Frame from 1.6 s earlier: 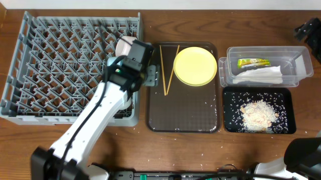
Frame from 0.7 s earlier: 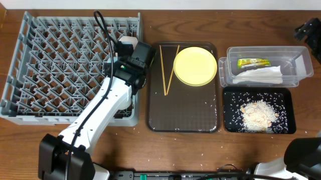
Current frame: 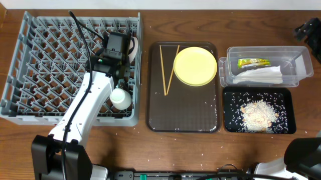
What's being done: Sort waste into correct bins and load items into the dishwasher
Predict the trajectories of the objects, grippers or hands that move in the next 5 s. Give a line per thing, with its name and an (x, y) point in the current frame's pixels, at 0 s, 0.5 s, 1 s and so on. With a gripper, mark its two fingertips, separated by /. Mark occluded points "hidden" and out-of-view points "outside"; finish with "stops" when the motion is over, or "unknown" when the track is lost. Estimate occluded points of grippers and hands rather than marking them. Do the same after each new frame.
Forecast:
light blue bowl: hidden hidden (113, 65) (109, 59) (105, 53) (106, 53) hidden (110, 61) stops
robot's left gripper: (103, 66)/(120, 65) (108, 67)/(120, 66) (95, 56)/(107, 56) (93, 47)/(103, 50) (102, 48)/(112, 51) (102, 47)/(113, 50) (95, 44)/(117, 48) (164, 65)/(180, 65) (177, 76)/(190, 73) (182, 81)/(192, 78) (186, 84)/(187, 84)

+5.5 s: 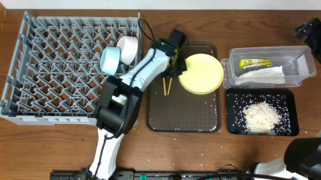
yellow plate: (201, 73) (201, 73) (201, 73) (203, 73) (196, 54) (163, 33) (101, 29) (65, 31) (70, 38) (78, 40) (85, 43)
robot's left gripper: (178, 73)/(179, 73) (170, 73)/(184, 69) (177, 77)/(191, 73) (181, 76)/(187, 74) (177, 63)/(178, 63) (114, 31)/(115, 31) (54, 34)/(55, 34) (38, 37)/(39, 37) (46, 45)/(47, 45) (52, 43)/(64, 40) (73, 36)/(89, 34)

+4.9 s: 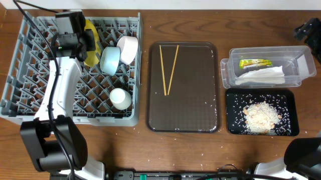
wooden chopstick: (173, 70) (173, 70) (173, 70) (173, 70) (173, 70) (173, 70) (172, 70) (177, 93) (177, 93) (177, 93) (148, 91)
robot's left gripper: (73, 39)/(86, 37) (122, 37)/(139, 38) (173, 59)/(187, 62) (169, 70)/(182, 72) (170, 73)/(177, 74) (167, 80)/(172, 81) (168, 80)/(169, 80) (126, 67)/(127, 67) (172, 83)/(182, 82) (174, 95)/(179, 92) (171, 75)/(172, 75)

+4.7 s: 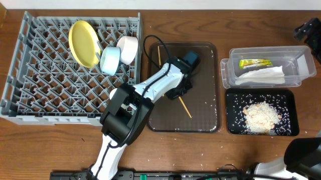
wooden chopstick: (177, 93) (129, 89) (92, 86) (98, 87) (99, 87) (99, 87) (99, 87) hidden hidden hidden (99, 87)
wooden chopstick: (160, 71) (160, 71) (160, 71) (160, 71) (160, 71) (160, 71) (160, 71) (150, 58) (137, 41) (120, 59) (104, 77)
robot's left gripper: (176, 94)/(177, 93) (122, 61)/(123, 61) (91, 81)/(92, 81) (88, 78)/(100, 78) (152, 64)/(163, 65) (161, 90)/(171, 90) (157, 88)/(166, 89) (159, 91)/(160, 91) (128, 71)/(129, 71) (98, 88)/(99, 88) (92, 93)/(104, 93)

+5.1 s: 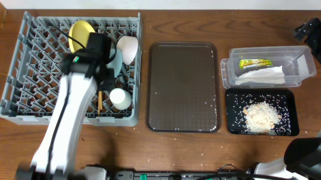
robot's left gripper: (91, 86)/(103, 85) (67, 83)/(95, 73) (66, 83)/(95, 73) (66, 83)/(95, 73) (67, 83)/(95, 73) (67, 83)/(95, 73) (67, 83)/(96, 73) (67, 83)/(96, 73) (66, 83)/(96, 73) (66, 83)/(96, 73) (64, 106)/(86, 93)
robot's right gripper: (295, 30)/(314, 49) (295, 30)/(314, 49) (295, 30)/(314, 49) (243, 18)/(278, 19) (244, 35)/(279, 35) (237, 87)/(266, 87) (234, 99)/(262, 99) (231, 103)/(259, 101) stops

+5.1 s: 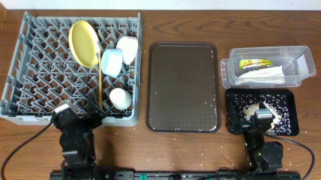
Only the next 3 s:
robot's left gripper: (68, 107)/(89, 95) (71, 110)/(91, 100) stops

